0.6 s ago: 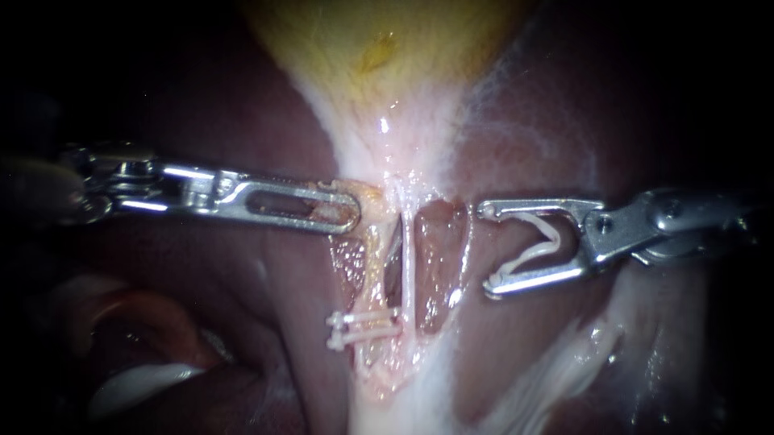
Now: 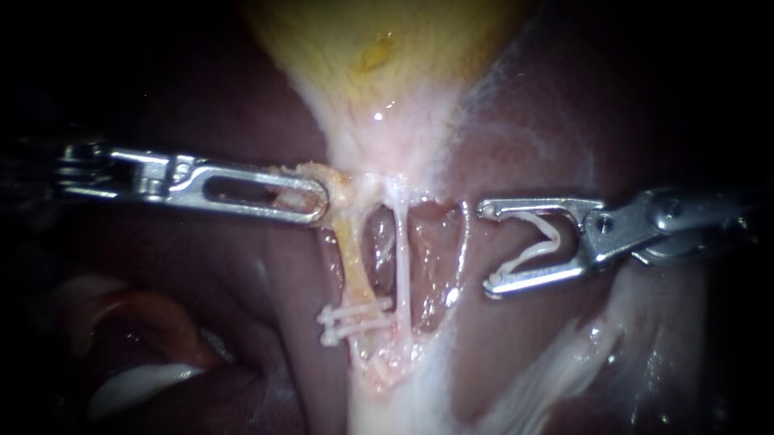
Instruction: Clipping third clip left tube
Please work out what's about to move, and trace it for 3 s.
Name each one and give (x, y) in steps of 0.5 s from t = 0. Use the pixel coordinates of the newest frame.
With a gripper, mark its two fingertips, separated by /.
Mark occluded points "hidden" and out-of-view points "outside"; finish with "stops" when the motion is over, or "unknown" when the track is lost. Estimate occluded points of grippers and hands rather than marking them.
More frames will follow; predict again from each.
white surgical clip: (525, 247) (471, 259) (417, 272) (373, 284) (353, 292) (356, 271) (360, 254)
right gripper: (478, 208)/(486, 289) (431, 222)/(433, 299) (385, 237)/(380, 310) (346, 253)/(338, 320) (313, 266)/(318, 327) (314, 247)/(319, 307) (318, 248)/(322, 267)

